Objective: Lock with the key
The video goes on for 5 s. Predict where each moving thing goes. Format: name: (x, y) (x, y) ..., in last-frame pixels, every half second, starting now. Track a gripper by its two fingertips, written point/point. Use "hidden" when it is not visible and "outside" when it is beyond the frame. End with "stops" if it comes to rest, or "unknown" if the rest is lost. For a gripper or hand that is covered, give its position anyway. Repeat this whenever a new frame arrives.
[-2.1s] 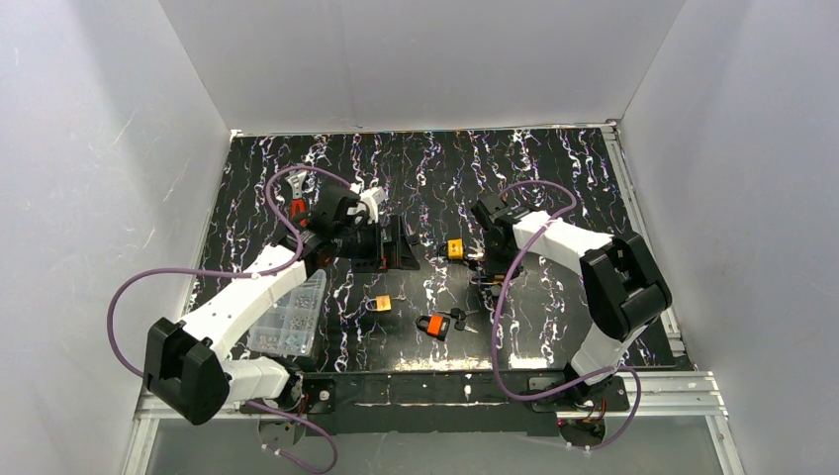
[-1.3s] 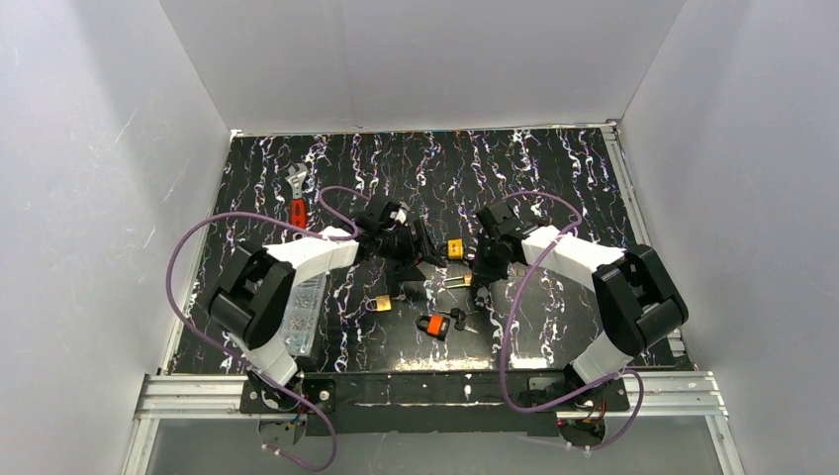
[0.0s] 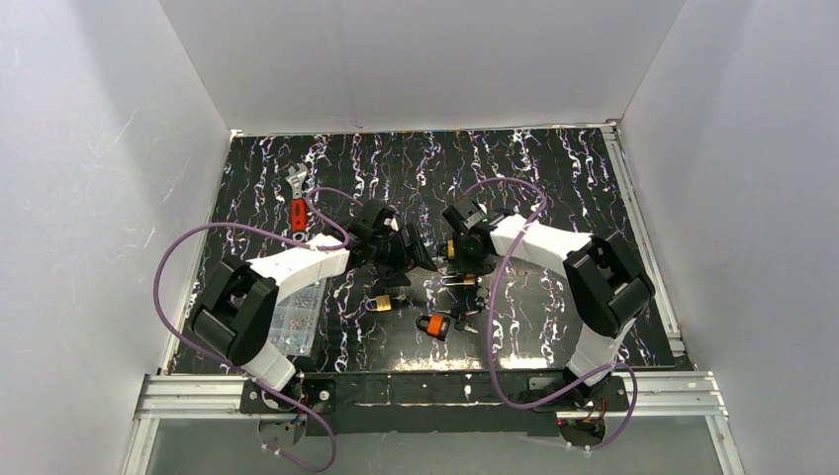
long-shackle brass padlock: (460, 281) (460, 281) (457, 282) (453, 282) (447, 282) (445, 285) (435, 261) (436, 234) (438, 218) (441, 207) (443, 203)
black-headed keys on ring: (478, 299) (478, 299) (477, 299) (475, 299) (473, 298) (471, 296) (451, 275) (444, 252) (447, 243) (451, 239) (456, 238)
left gripper: (412, 283)/(437, 269) (412, 283)/(438, 269) (420, 289)/(440, 273) (428, 290)/(441, 276) (435, 287)/(442, 279) (434, 283)/(440, 278) (430, 255)/(435, 251) (428, 227)/(434, 221) (426, 213)/(431, 206) (427, 204)/(432, 197) (429, 201)/(434, 194)
right gripper: (460, 272)/(472, 273) (458, 272)/(469, 273) (458, 275)/(469, 276) (456, 279)/(467, 280) (450, 283)/(461, 285) (450, 273)/(465, 271) (461, 247)/(467, 241) (462, 234)/(465, 227) (450, 230)/(454, 218) (442, 227)/(450, 212) (442, 222)/(451, 209)

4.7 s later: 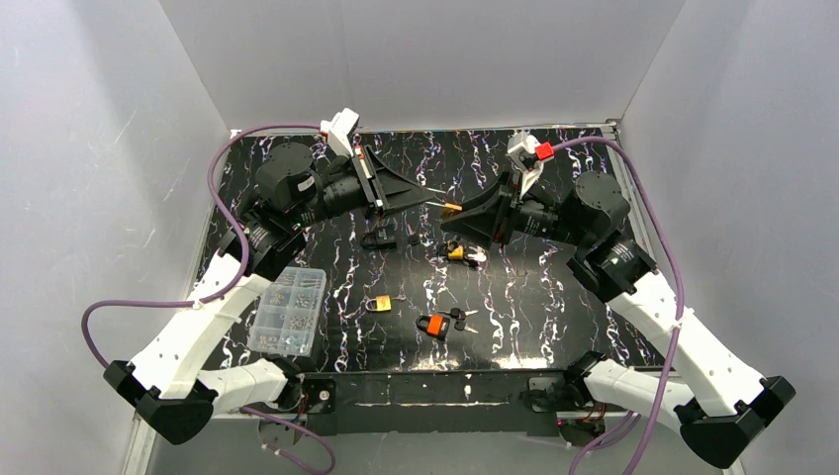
long-shackle brass padlock: (443, 203) (443, 203) (440, 207) (434, 223) (433, 238) (431, 240) (432, 239) (431, 237) (433, 234) stops
black-headed keys on ring: (454, 239) (457, 238) (458, 245) (462, 256) (465, 266) (467, 268) (467, 268) (468, 267) (468, 264) stops
left gripper: (429, 201)/(434, 194) (429, 201)/(434, 194) (428, 202)/(433, 195) (416, 219)/(421, 211) (409, 239)/(413, 230) (409, 241)/(412, 232) (409, 240)/(413, 232) (408, 239)/(412, 231) (410, 237)/(413, 230) (414, 237)/(418, 229) (419, 237)/(422, 229)
right gripper: (440, 226)/(451, 211) (443, 219)/(451, 208) (441, 224)/(446, 214) (441, 236)/(446, 228) (444, 247)/(448, 239) (443, 248)/(447, 240) (445, 247)/(449, 239) (445, 245)/(448, 237) stops

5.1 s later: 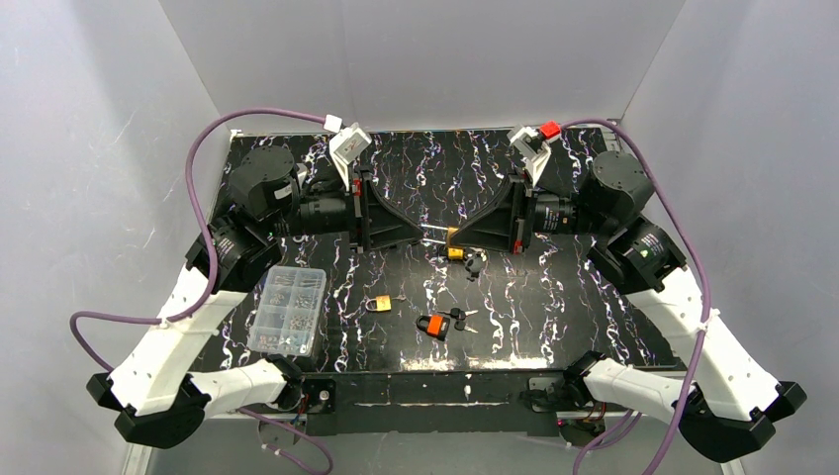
long-shackle brass padlock: (439, 235) (440, 234) (440, 230) (438, 223) (436, 218) (439, 220) (443, 221) (434, 211) (435, 212) (468, 251) (503, 288)
black-headed keys on ring: (473, 262) (471, 261) (472, 259) (470, 251) (465, 243) (458, 243) (463, 245) (469, 245) (479, 249) (507, 264) (534, 278)
left gripper: (421, 237)/(423, 230) (422, 237)/(424, 229) (421, 232)/(425, 225) (419, 225)/(423, 217) (418, 218)/(422, 211) (420, 219)/(424, 212) (423, 219)/(426, 211) (414, 209)/(417, 201) (417, 209)/(420, 202) (456, 245)/(461, 240) (494, 280)/(499, 276)
right gripper: (448, 241)/(452, 235) (448, 241)/(452, 234) (447, 238)/(451, 230) (448, 235)/(454, 223) (466, 233)/(473, 215) (475, 232)/(480, 219) (465, 234)/(469, 226) (469, 233)/(472, 227) (479, 237)/(482, 231) (512, 255)/(514, 250) (536, 276)/(539, 272)

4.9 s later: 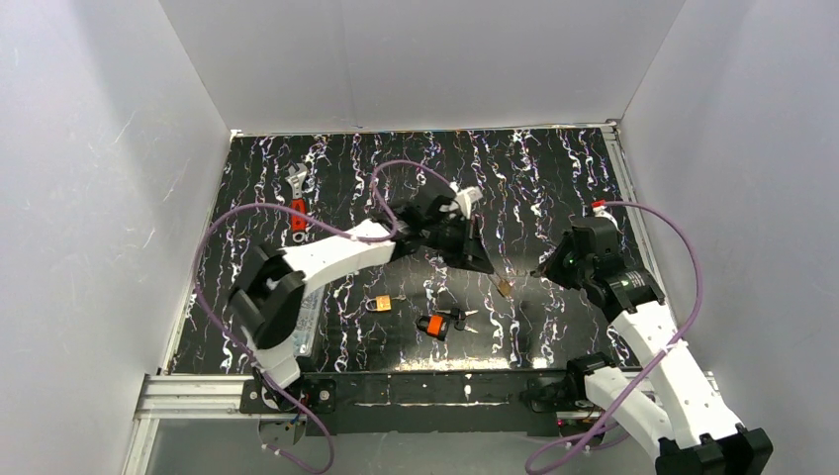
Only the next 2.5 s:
long-shackle brass padlock: (499, 282) (513, 305) stops
black-headed keys on ring: (536, 273) (530, 293) (528, 303) stops
left gripper: (490, 274)/(496, 270) (503, 296)/(509, 292) (498, 297)/(517, 289) (484, 280)/(491, 264) (435, 258)/(433, 232) (391, 238)/(391, 211)
right gripper: (537, 273)/(540, 268) (532, 286)/(537, 283) (522, 293)/(530, 294) (510, 289)/(525, 298) (513, 251)/(529, 264) (519, 198)/(541, 218)

